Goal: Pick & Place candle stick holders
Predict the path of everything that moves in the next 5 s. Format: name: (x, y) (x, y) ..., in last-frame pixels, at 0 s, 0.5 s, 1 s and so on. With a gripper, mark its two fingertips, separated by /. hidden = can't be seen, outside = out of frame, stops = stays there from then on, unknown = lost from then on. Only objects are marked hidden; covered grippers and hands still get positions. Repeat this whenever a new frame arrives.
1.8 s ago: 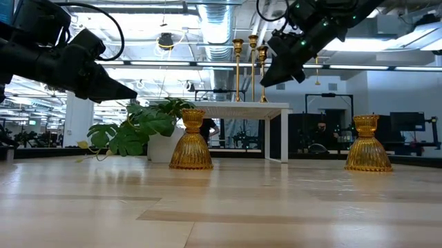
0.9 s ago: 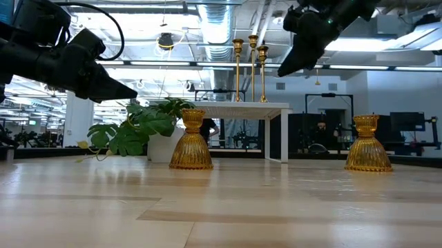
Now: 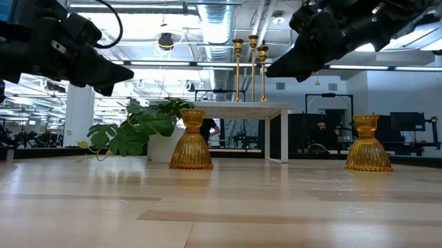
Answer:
robot's left gripper: (130, 73)/(130, 73) (124, 67)/(123, 67) (146, 63)/(146, 63) (176, 77)/(176, 77) (172, 70)/(171, 71) (174, 76)/(174, 76) (176, 86)/(173, 86) (190, 106)/(182, 110) (192, 118)/(183, 123) (192, 117)/(188, 119) (190, 116)/(189, 117)
robot's right gripper: (268, 71)/(266, 74) (268, 72)/(266, 75) (267, 74)/(266, 77) (270, 80)/(269, 82) stops

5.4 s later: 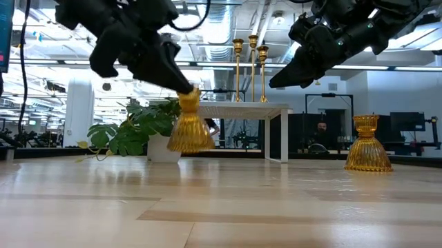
amber ribbed glass candle holder: (191, 121) (193, 79) (194, 46) (197, 69) (200, 85) (194, 90) stops
robot's left gripper: (188, 89)/(188, 89) (187, 36)/(187, 36) (187, 20)/(187, 21) (194, 53)/(195, 53) (200, 70)/(200, 70) (195, 77)/(195, 78) (195, 76)/(196, 77) (201, 74)/(202, 75) (201, 56)/(201, 57) (185, 81)/(185, 81) (190, 91)/(190, 91)
robot's right gripper: (271, 83)/(270, 85) (272, 85)/(271, 87) (272, 86)/(271, 88) (273, 88)/(272, 90) (276, 91)/(275, 93) (276, 91)/(275, 93) (276, 91)/(275, 93) (276, 91)/(275, 93) (277, 93)/(276, 95) stops

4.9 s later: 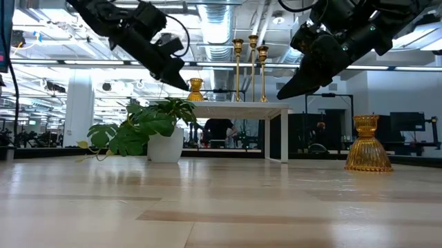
robot's left gripper: (187, 89)/(187, 89) (193, 95)/(193, 95) (190, 69)/(190, 69) (182, 57)/(181, 57) (167, 72)/(167, 72) (168, 71)/(168, 71) (168, 71)/(168, 71) (165, 77)/(164, 77) stops
robot's right gripper: (279, 95)/(278, 97) (279, 96)/(278, 98) (280, 96)/(279, 98) (280, 92)/(278, 95) (309, 89)/(310, 94) (337, 75)/(337, 76) (341, 86)/(342, 88) (351, 118)/(357, 121) (349, 108)/(355, 113) (363, 108)/(368, 110) (357, 111)/(361, 112)

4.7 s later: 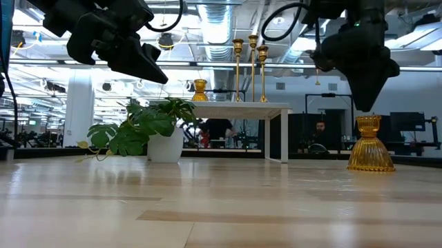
amber ribbed glass candle holder: (370, 143) (370, 143) (376, 144) (377, 144) (377, 144) (377, 142) (337, 110) (292, 83) (250, 68) (218, 60) (207, 67)
robot's left gripper: (164, 79)/(164, 79) (164, 79)/(164, 79) (164, 79)/(164, 79) (164, 80)/(164, 79) (164, 80)/(164, 80) (164, 80)/(164, 80) (164, 80)/(164, 80) (164, 80)/(164, 80) (164, 80)/(164, 80) (161, 87)/(161, 87) (135, 68)/(135, 68)
robot's right gripper: (361, 110)/(365, 112) (362, 116)/(366, 117) (370, 122)/(372, 122) (371, 121)/(372, 121) (370, 122)/(372, 122) (372, 125)/(372, 125) (339, 89)/(339, 90) (297, 63)/(297, 63) (243, 45)/(243, 45) (229, 51)/(229, 51) (213, 50)/(213, 50)

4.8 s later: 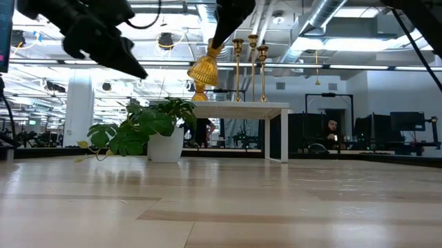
amber ribbed glass candle holder: (207, 63) (206, 72) (205, 82) (206, 86) stops
robot's left gripper: (146, 76)/(146, 76) (123, 76)/(123, 76) (122, 76)/(122, 76) (122, 75)/(122, 75) (122, 75)/(122, 75) (122, 75)/(122, 75) (122, 75)/(122, 75) (123, 81)/(122, 81) stops
robot's right gripper: (216, 49)/(216, 49) (205, 58)/(205, 58) (210, 74)/(210, 74) (212, 75)/(212, 75) (208, 73)/(208, 73) (205, 71)/(206, 69) (203, 44)/(204, 43) (235, 55)/(235, 55) (231, 50)/(231, 50) (252, 43)/(252, 43) (277, 52)/(277, 52)

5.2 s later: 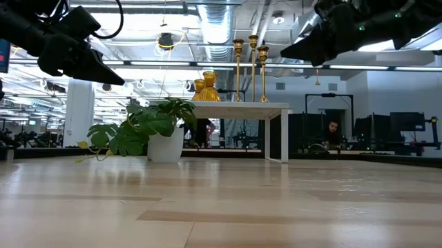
robot's left gripper: (124, 84)/(124, 84) (124, 84)/(124, 84) (124, 83)/(124, 83) (126, 81)/(126, 81) (127, 78)/(127, 78) (128, 76)/(128, 76) (128, 79)/(128, 79) (130, 85)/(130, 85) stops
robot's right gripper: (281, 54)/(281, 54) (280, 68)/(280, 68) (276, 82)/(276, 82) (277, 81)/(277, 81) (272, 73)/(272, 73) (251, 83)/(251, 83) (257, 85)/(257, 85) (260, 89)/(260, 89) (262, 90)/(262, 90) (257, 90)/(257, 90) (269, 86)/(269, 86)

